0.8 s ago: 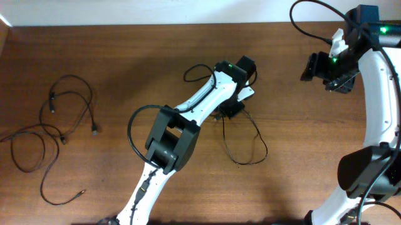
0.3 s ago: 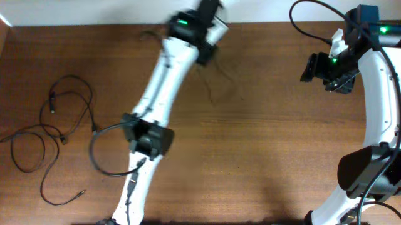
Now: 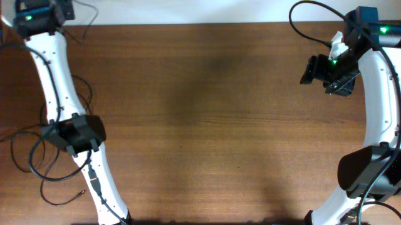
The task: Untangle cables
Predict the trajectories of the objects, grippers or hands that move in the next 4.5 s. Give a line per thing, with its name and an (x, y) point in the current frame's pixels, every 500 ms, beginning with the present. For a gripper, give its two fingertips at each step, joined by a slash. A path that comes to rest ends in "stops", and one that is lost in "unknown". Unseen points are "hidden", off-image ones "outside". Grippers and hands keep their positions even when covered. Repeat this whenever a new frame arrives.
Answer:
thin black cable: (78, 22) (82, 45) (85, 59) stops
robot's left gripper: (58, 1)/(60, 1) (47, 33)/(79, 26) (36, 31)/(76, 24) (36, 31)/(77, 24) (36, 31)/(77, 24) (36, 31)/(77, 24) (80, 94)/(121, 98) (104, 139)/(139, 139) (111, 142)/(145, 143) (111, 142)/(145, 143)
robot's right gripper: (302, 82)/(324, 90) (300, 82)/(322, 91) (311, 88)/(351, 91) (305, 116)/(346, 107) (280, 141)/(313, 133) stops

